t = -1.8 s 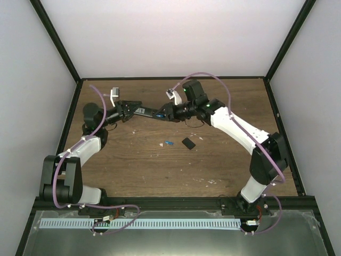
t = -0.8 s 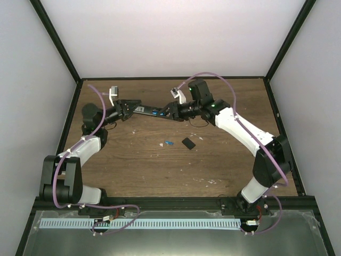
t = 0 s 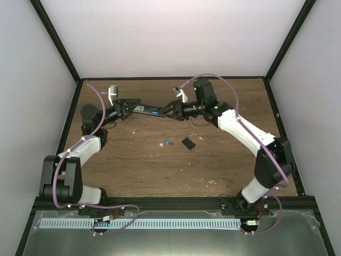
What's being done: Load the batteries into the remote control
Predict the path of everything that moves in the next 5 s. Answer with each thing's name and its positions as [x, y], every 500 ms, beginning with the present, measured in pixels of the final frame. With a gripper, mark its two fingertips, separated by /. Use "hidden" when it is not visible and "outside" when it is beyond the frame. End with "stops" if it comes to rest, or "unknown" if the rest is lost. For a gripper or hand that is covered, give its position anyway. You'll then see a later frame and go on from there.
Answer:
black remote control: [148, 110] [147, 109] [147, 109] [147, 109] [141, 116] [136, 122] [136, 124] stops
blue battery: [157, 113] [157, 113] [156, 112] [156, 112] [150, 119] [145, 126] [145, 128] stops
robot's left gripper: [141, 101]/[140, 101] [141, 101]/[140, 100] [140, 101]/[140, 100] [140, 101]/[139, 100] [133, 103]/[133, 103] [130, 115]/[131, 114] stops
robot's right gripper: [160, 112]/[163, 114] [160, 113]/[162, 114] [160, 113]/[161, 114] [161, 114]/[164, 115] [173, 111]/[181, 109] [177, 132]/[183, 128] [172, 142]/[176, 136] [172, 143]/[175, 138] [171, 145]/[174, 141] [170, 145]/[172, 142] [170, 144]/[171, 143]

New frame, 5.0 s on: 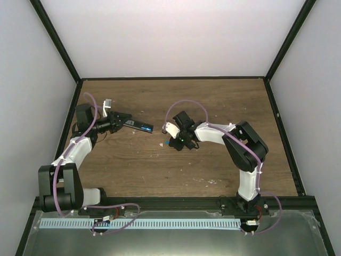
black remote control: [137, 125] [137, 127] [146, 129] [156, 131] [158, 131] [158, 131] [158, 131] [158, 131] [159, 131] [159, 130] [160, 123]
blue battery: [146, 129] [146, 131] [155, 134] [164, 136] [166, 136] [166, 137] [166, 137] [166, 137] [167, 137] [168, 136] [169, 129]
blue battery: [168, 143] [171, 137] [170, 135] [168, 132] [169, 134] [168, 135] [168, 135] [168, 135] [169, 135] [169, 134] [170, 127]
robot's left gripper: [131, 117]/[132, 116] [132, 119]/[132, 118] [144, 121]/[145, 120] [153, 121]/[153, 120] [155, 121]/[155, 120] [155, 122]/[155, 121] [155, 122]/[155, 121] [155, 121]/[155, 120] [156, 121]/[156, 120] [156, 121]/[156, 120] [156, 114]/[156, 113]
robot's right gripper: [170, 144]/[171, 143] [173, 138]/[174, 138] [170, 121]/[170, 121] [170, 131]/[170, 130] [172, 135]/[173, 135] [172, 137]/[173, 136] [171, 136]/[172, 136] [170, 135]/[171, 134] [168, 133]/[171, 131] [165, 120]/[173, 113] [179, 107]/[188, 105]

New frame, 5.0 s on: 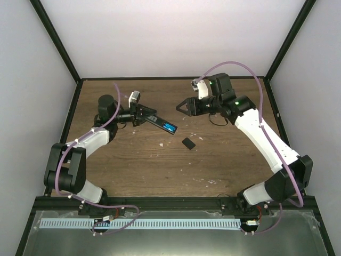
black remote control: [160, 123] [160, 117] [159, 114] stops
blue battery: [169, 129] [169, 122] [168, 117] [168, 117] [169, 117] [169, 117] stops
blue battery: [170, 126] [170, 120] [169, 115] [169, 115] [170, 114] [170, 114] [171, 114] stops
robot's left gripper: [156, 113]/[156, 112] [155, 107]/[155, 106] [154, 105]/[153, 104] [154, 105]/[153, 104] [154, 105]/[154, 104] [155, 105]/[154, 103] stops
robot's right gripper: [179, 107]/[187, 106] [180, 111]/[186, 114] [178, 110]/[182, 114] [176, 111]/[179, 115] [174, 112]/[177, 115] [173, 113]/[175, 115] [173, 113]/[174, 115] [173, 114]/[174, 116] [173, 115]/[174, 116] [172, 115]/[173, 116] [173, 110]/[177, 111]

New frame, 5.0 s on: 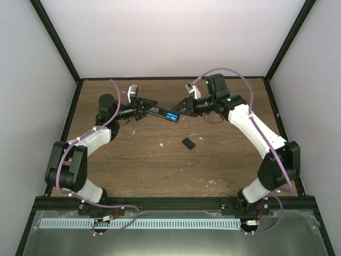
black remote control: [162, 113] [162, 117] [154, 127] [149, 130] [148, 130] [147, 129] [147, 130] [146, 128] [151, 130] [158, 135] [160, 136]
blue battery: [172, 117] [171, 123] [162, 132] [157, 135] [156, 134] [155, 134] [154, 134] [154, 132] [159, 135] [165, 139] [167, 140]
blue battery: [173, 115] [172, 120] [163, 131] [159, 134] [157, 133] [156, 132] [156, 133] [155, 131] [160, 133] [166, 138] [168, 139]
black battery cover: [189, 143] [189, 143] [189, 143] [189, 143] [189, 143] [189, 143] [189, 143] [189, 143] [185, 139] [179, 134] [174, 136]
robot's left gripper: [157, 104]/[157, 103] [157, 108]/[157, 107] [149, 117]/[150, 116] [144, 121]/[144, 120] [143, 121]/[144, 120] [143, 120]/[144, 119] [142, 121]/[143, 120] [142, 120]/[143, 119] [148, 123]/[149, 122] [155, 126]/[156, 126] [158, 129]/[158, 128]
robot's right gripper: [173, 110]/[176, 111] [184, 95]/[200, 91] [188, 121]/[204, 117] [186, 146]/[200, 138] [188, 150]/[199, 143] [188, 147]/[195, 142] [189, 147]/[194, 143] [189, 147]/[194, 143] [186, 143]/[191, 139] [181, 137]/[184, 132] [174, 139]/[177, 134]

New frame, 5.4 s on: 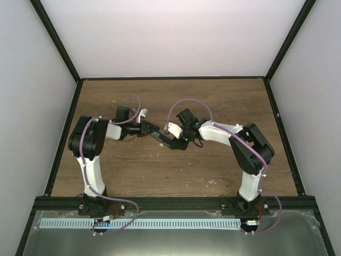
robot's right gripper: [171, 147]/[174, 142] [171, 146]/[173, 141] [170, 146]/[173, 141] [170, 146]/[173, 141] [170, 146]/[173, 141] [169, 147]/[174, 139] [168, 145]/[173, 136] [168, 144]/[171, 139] [168, 141]/[170, 137] stops

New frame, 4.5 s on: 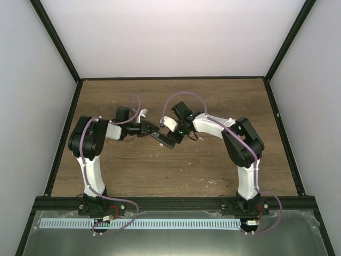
black remote control: [161, 138] [161, 138] [161, 138] [161, 138] [162, 139] [165, 140] [165, 138] [165, 143] [168, 143] stops
black battery cover: [168, 142] [168, 142] [168, 142] [168, 142] [169, 143] [172, 145] [172, 144] [172, 150] [175, 150] stops
robot's left gripper: [158, 130]/[159, 129] [158, 130]/[159, 129] [158, 129]/[159, 129] [158, 129]/[159, 129] [159, 129]/[159, 129] [163, 131]/[163, 131] [162, 127]/[163, 127] [165, 133]/[165, 132] [167, 131]/[168, 131] stops
robot's right gripper: [167, 140]/[169, 137] [167, 141]/[169, 138] [166, 140]/[168, 138] [165, 138]/[166, 137] [164, 136]/[165, 134] [170, 119]/[175, 112] [177, 135]/[181, 129] [171, 139]/[174, 134] [169, 145]/[171, 142] [168, 146]/[169, 145] [168, 146]/[169, 146]

